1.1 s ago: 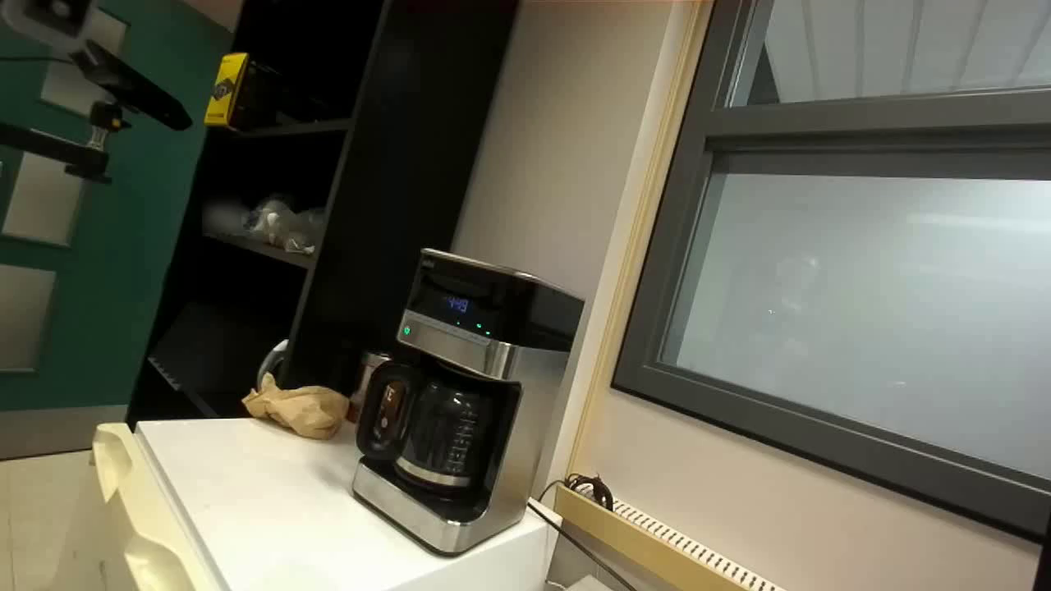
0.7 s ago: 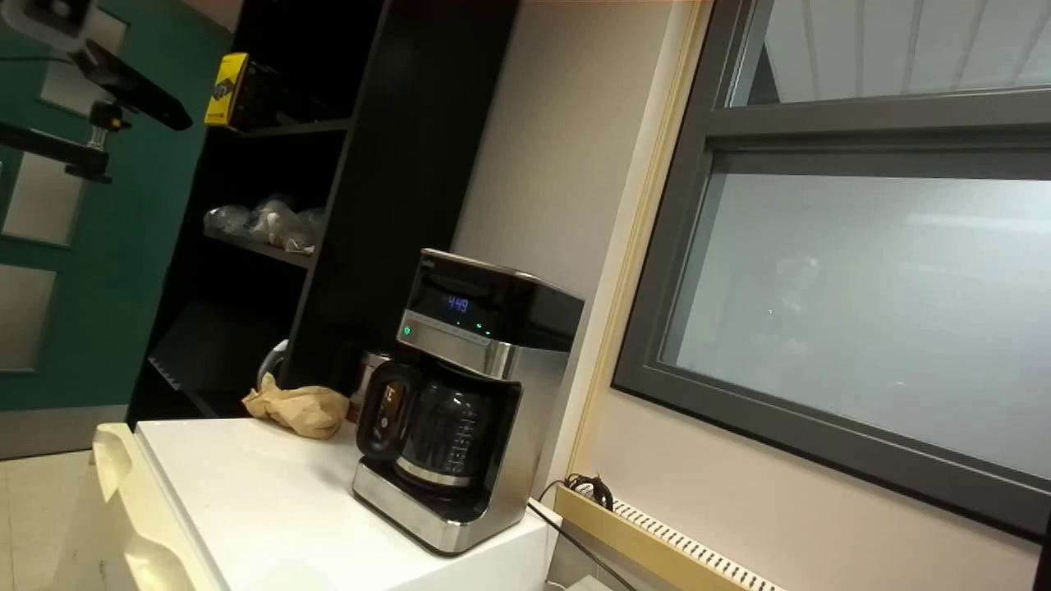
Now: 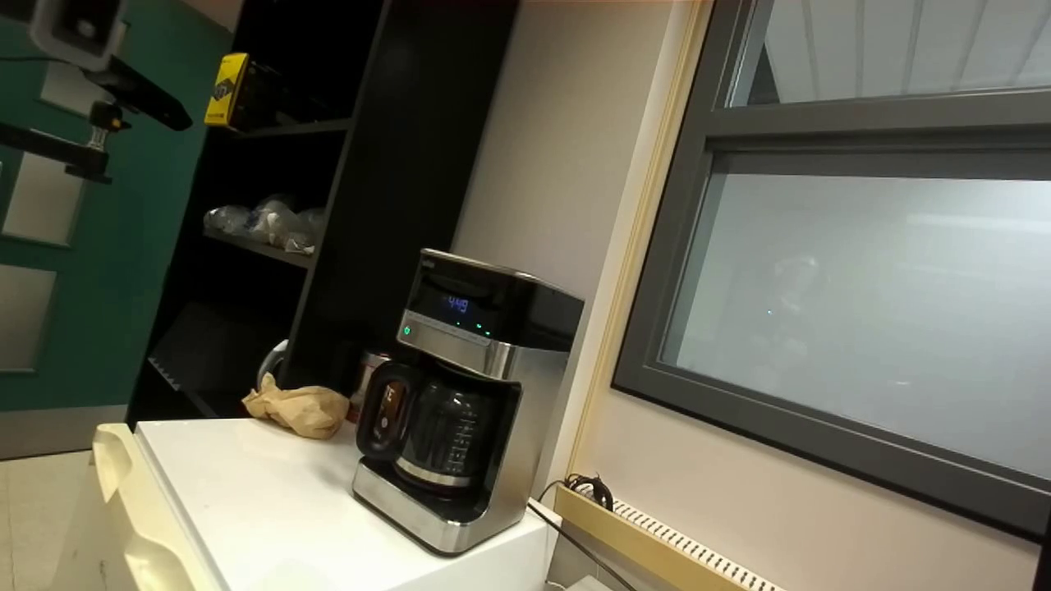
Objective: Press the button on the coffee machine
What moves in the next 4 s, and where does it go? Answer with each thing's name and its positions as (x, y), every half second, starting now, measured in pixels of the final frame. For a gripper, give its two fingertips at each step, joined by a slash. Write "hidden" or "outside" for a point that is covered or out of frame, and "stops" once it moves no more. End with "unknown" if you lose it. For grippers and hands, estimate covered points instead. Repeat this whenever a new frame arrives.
gripper: (68, 61)/(10, 22) (262, 180)/(186, 148) (365, 288)/(332, 274) (418, 319)/(417, 319) (458, 332)/(457, 332) (464, 338)/(463, 338) (453, 342)/(452, 341) (399, 359)/(398, 358) (360, 343)/(359, 342)

